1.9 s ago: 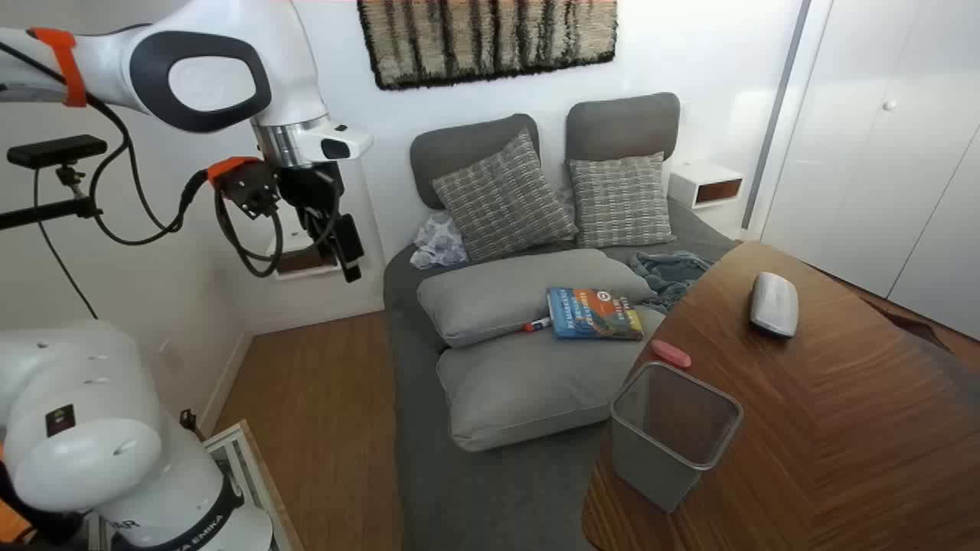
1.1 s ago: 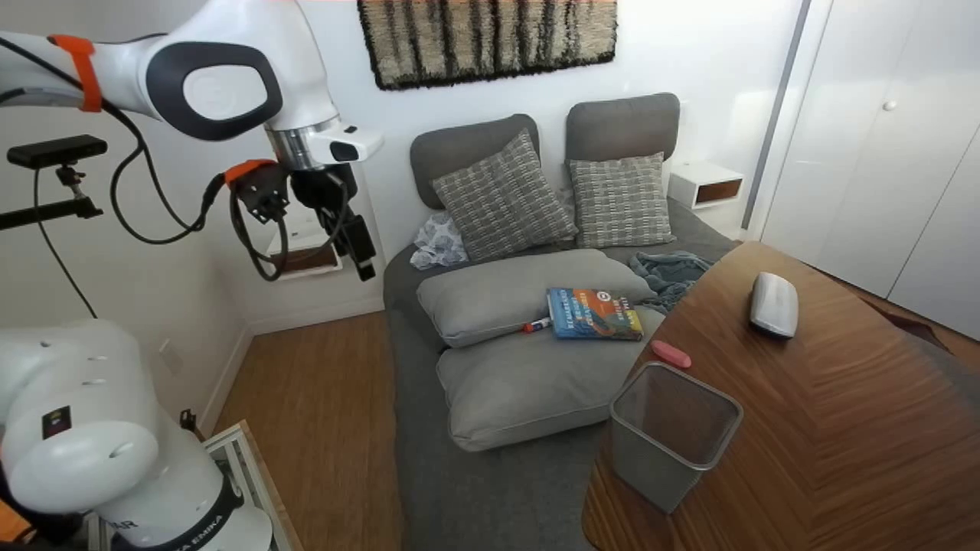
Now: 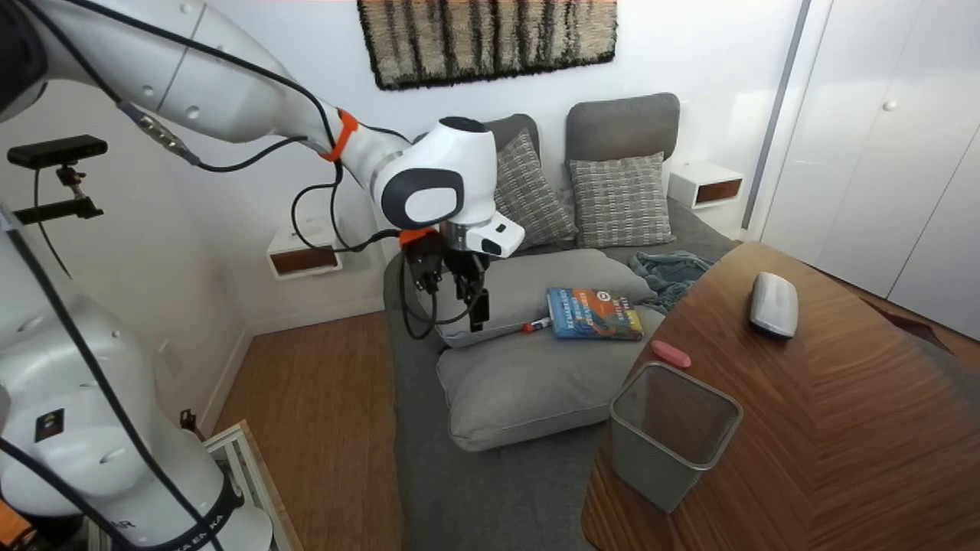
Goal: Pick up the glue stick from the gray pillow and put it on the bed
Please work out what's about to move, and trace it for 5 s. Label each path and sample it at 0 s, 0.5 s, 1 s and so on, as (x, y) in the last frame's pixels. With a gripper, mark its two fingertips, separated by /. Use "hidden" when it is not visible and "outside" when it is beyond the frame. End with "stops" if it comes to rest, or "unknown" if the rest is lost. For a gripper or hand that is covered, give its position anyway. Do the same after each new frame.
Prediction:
white glue stick with orange cap: (541, 323) (541, 323) (541, 323) (541, 323) (541, 323) (541, 323) (541, 323) (540, 324) (537, 321) (534, 315) (530, 306)
gripper: (476, 330)/(463, 300) (480, 329)/(468, 300) (517, 323)/(507, 294) (529, 318)/(520, 292) (534, 319)/(525, 293) (541, 333)/(532, 307) (544, 330)/(536, 306) (543, 336)/(538, 318) (546, 333)/(541, 318) (543, 330)/(541, 321) (536, 312)/(533, 304)

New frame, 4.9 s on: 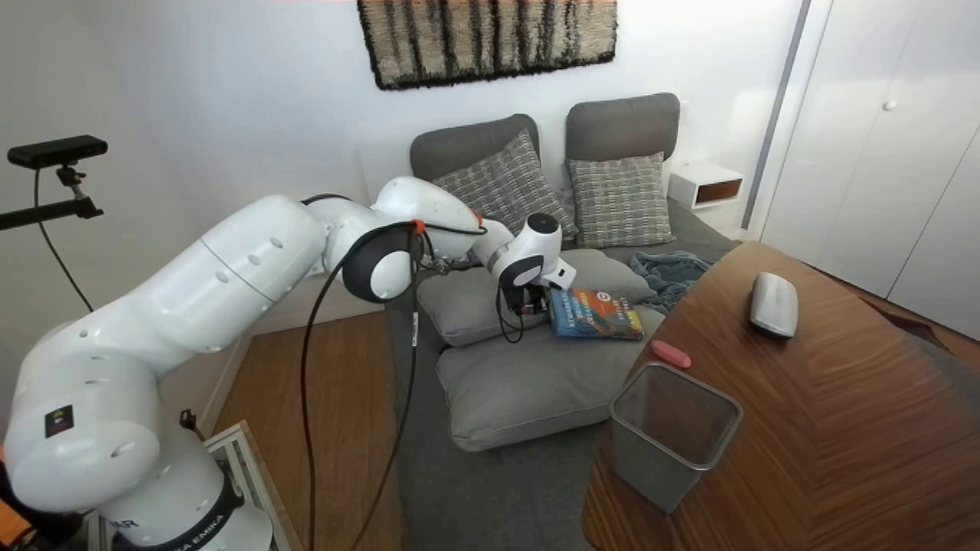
white glue stick with orange cap: (531, 309) (531, 286) (568, 272) (599, 262) (614, 264) (624, 262) (632, 245) (657, 249) (668, 254) (683, 252) (695, 255)
gripper: (537, 314)/(534, 306) (527, 291)/(523, 283) (570, 270)/(565, 261) (606, 264)/(601, 255) (612, 266)/(607, 256) (626, 267)/(621, 257) (634, 247)/(627, 240) (662, 252)/(654, 245) (668, 254)/(660, 246) (686, 259)/(678, 249) (709, 246)/(700, 236)

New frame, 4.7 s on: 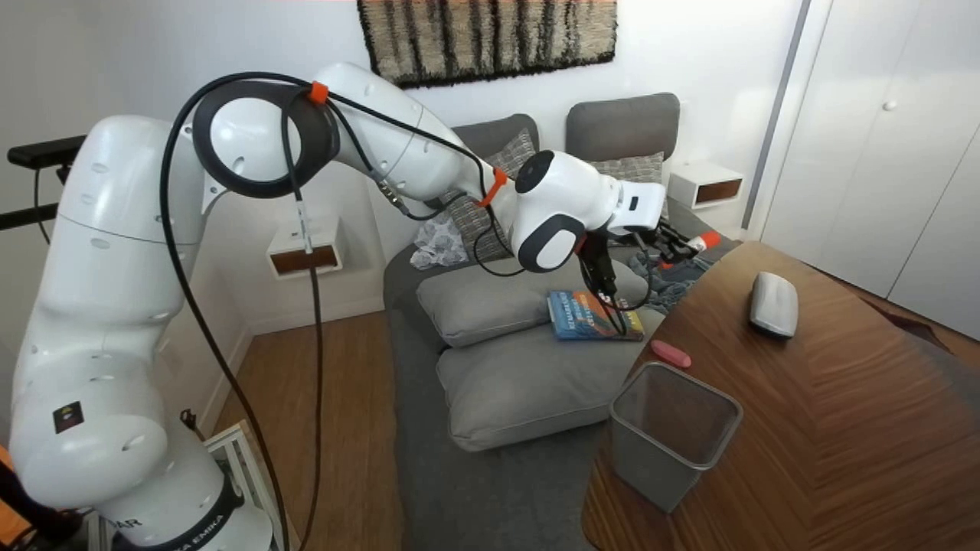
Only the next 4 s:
white glue stick with orange cap: (689, 251) (698, 257) (709, 262) (730, 266) (726, 271) (724, 272) (721, 280) (734, 296) (735, 298)
gripper: (692, 254)/(684, 244) (714, 251)/(705, 241) (714, 265)/(703, 256) (737, 267)/(725, 259) (733, 273)/(720, 266) (730, 274)/(717, 267) (730, 280)/(716, 274) (742, 281)/(709, 270) (718, 204)/(675, 196)

